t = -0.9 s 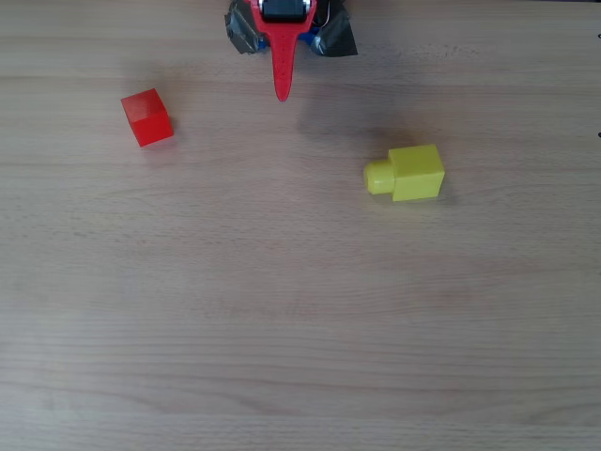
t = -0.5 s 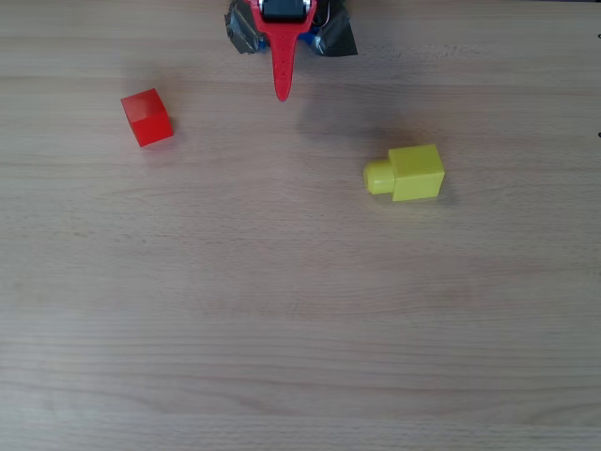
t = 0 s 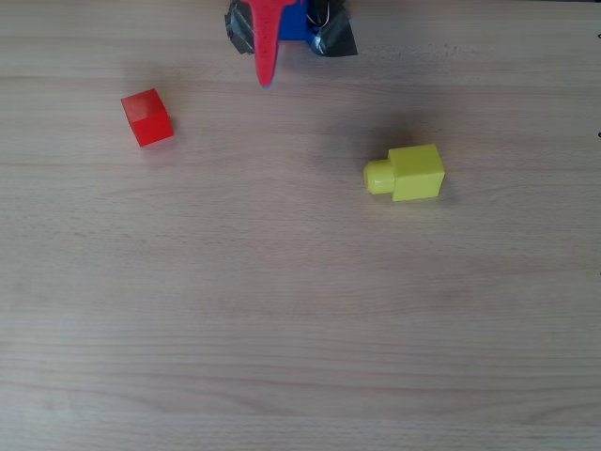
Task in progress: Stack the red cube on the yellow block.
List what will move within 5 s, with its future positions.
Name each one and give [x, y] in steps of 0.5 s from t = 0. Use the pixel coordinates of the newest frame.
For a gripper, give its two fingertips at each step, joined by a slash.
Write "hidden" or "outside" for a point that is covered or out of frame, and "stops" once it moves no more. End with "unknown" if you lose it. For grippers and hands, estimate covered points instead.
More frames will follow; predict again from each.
red cube: [147, 117] [147, 117] [147, 117] [147, 117] [147, 117] [144, 113] [141, 108] [137, 109] [136, 107] [147, 130] [279, 150]
gripper: [266, 87]/[266, 87] [196, 86]/[196, 87] [173, 82]/[180, 115] [143, 78]/[157, 126] [137, 72]/[151, 118] [153, 77]/[165, 120] [168, 93]/[174, 120] [164, 95]/[170, 146] [146, 103]/[129, 140] [156, 123]/[144, 145] [281, 155]/[283, 179]

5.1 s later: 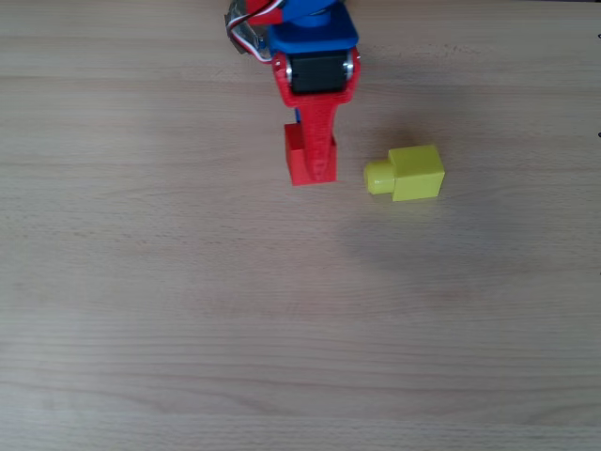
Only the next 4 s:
red cube: [311, 153] [377, 141] [419, 131] [418, 138] stops
gripper: [309, 151]/[314, 175] [370, 138]/[384, 161] [408, 127]/[426, 148] [403, 136]/[419, 158] [402, 138]/[428, 173] [372, 120]/[392, 156] [334, 69]/[334, 69] [295, 95]/[295, 95] [288, 104]/[288, 104]

